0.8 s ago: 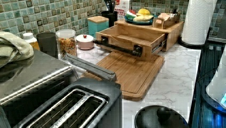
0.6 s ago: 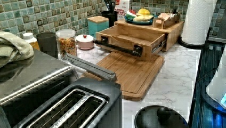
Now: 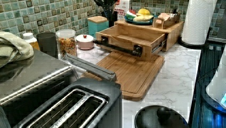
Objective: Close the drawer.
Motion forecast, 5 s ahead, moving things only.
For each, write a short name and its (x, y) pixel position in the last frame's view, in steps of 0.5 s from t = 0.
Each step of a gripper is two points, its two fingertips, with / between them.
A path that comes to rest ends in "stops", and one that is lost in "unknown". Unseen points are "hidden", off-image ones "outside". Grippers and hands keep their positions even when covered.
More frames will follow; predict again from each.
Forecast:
wooden drawer with black handle: (131, 41) (131, 41) (131, 41) (131, 41) (132, 41) (134, 40) (137, 38) (143, 35) (146, 33) stops
black robot gripper: (108, 17)/(111, 17) (105, 31)/(107, 31) (106, 41)/(108, 41) (106, 50)/(109, 50) (109, 51)/(111, 51) (112, 49)/(114, 49) (117, 46)/(120, 46) (126, 41)/(128, 42) (131, 38)/(133, 38) stops

